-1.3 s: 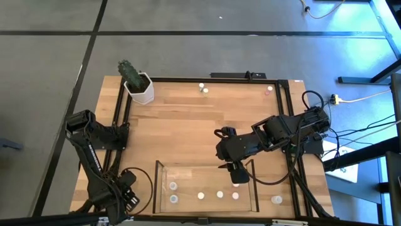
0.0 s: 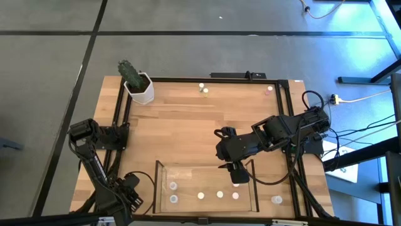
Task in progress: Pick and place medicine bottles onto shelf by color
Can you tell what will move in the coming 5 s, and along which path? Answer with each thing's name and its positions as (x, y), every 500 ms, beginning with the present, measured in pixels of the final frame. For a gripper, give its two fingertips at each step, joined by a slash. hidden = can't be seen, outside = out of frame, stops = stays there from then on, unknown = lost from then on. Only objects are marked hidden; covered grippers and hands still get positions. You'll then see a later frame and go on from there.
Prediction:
robot's left gripper: (124, 185)/(131, 192) (124, 185)/(131, 191) (124, 185)/(131, 191) (124, 185)/(131, 191) (126, 187)/(131, 191) (126, 186)/(129, 189) (120, 178)/(123, 181) (123, 157)/(126, 160) (141, 133)/(144, 135) (173, 117)/(176, 120) (187, 117)/(189, 121)
robot's right gripper: (219, 167)/(217, 156) (219, 167)/(217, 156) (219, 167)/(217, 156) (219, 167)/(217, 156) (219, 167)/(217, 156) (219, 167)/(217, 156) (219, 167)/(217, 156) (219, 167)/(217, 156) (219, 167)/(217, 156) (214, 152)/(214, 140) (212, 140)/(214, 129)

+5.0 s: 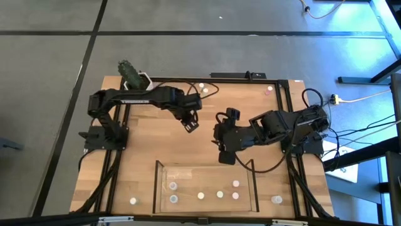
robot's left gripper: (187, 117)/(189, 121) (195, 122)/(196, 125) (194, 124)/(195, 128) (191, 125)/(193, 128) (192, 127)/(193, 130) (192, 126)/(195, 130) (192, 124)/(195, 130) (192, 121)/(196, 128) (186, 116)/(189, 123) (191, 120)/(194, 128) (192, 121)/(195, 129)
robot's right gripper: (212, 140)/(214, 129) (210, 125)/(213, 115) (210, 124)/(213, 114) (209, 124)/(212, 114) stops

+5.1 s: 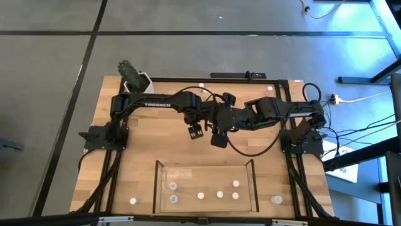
robot's left gripper: (192, 121)/(195, 129) (191, 122)/(194, 132) (191, 123)/(194, 133) (191, 124)/(194, 132) (192, 125)/(193, 131) (191, 126)/(192, 130) (188, 125)/(189, 129) (185, 129)/(187, 133) (182, 138)/(184, 142) (181, 144)/(183, 148) (180, 149)/(182, 154)
robot's right gripper: (207, 124)/(209, 113) (206, 124)/(209, 113) (206, 124)/(209, 113) (206, 124)/(209, 113) (206, 124)/(209, 113) (206, 124)/(209, 113) (206, 124)/(209, 113) (206, 124)/(209, 113) (203, 126)/(206, 115) (201, 142)/(200, 130) (211, 169)/(208, 156)

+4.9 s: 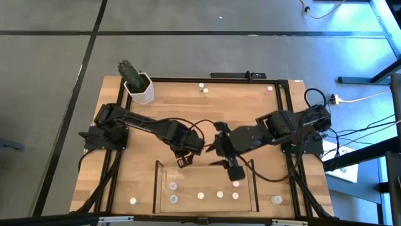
robot's left gripper: (180, 147)/(182, 151) (185, 158)/(185, 164) (191, 165)/(191, 171) (192, 174)/(192, 180) (194, 174)/(194, 179) (194, 174)/(195, 179) (192, 178)/(192, 183) (192, 177)/(193, 182) (192, 177)/(193, 183) (192, 175)/(193, 184) (191, 177)/(193, 186)
robot's right gripper: (209, 164)/(206, 152) (216, 179)/(212, 167) (218, 181)/(213, 169) (218, 182)/(213, 169) (226, 193)/(219, 181) stops

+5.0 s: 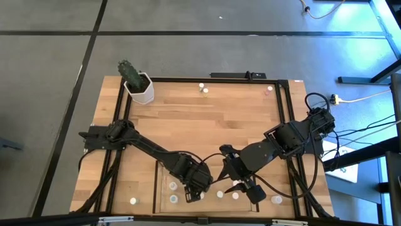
robot's left gripper: (191, 177)/(193, 186) (186, 174)/(188, 183) (183, 172)/(186, 180) (187, 173)/(190, 181) (191, 173)/(194, 181) (190, 173)/(193, 181) (193, 164)/(196, 172) (194, 163)/(197, 171) (195, 166)/(197, 173) stops

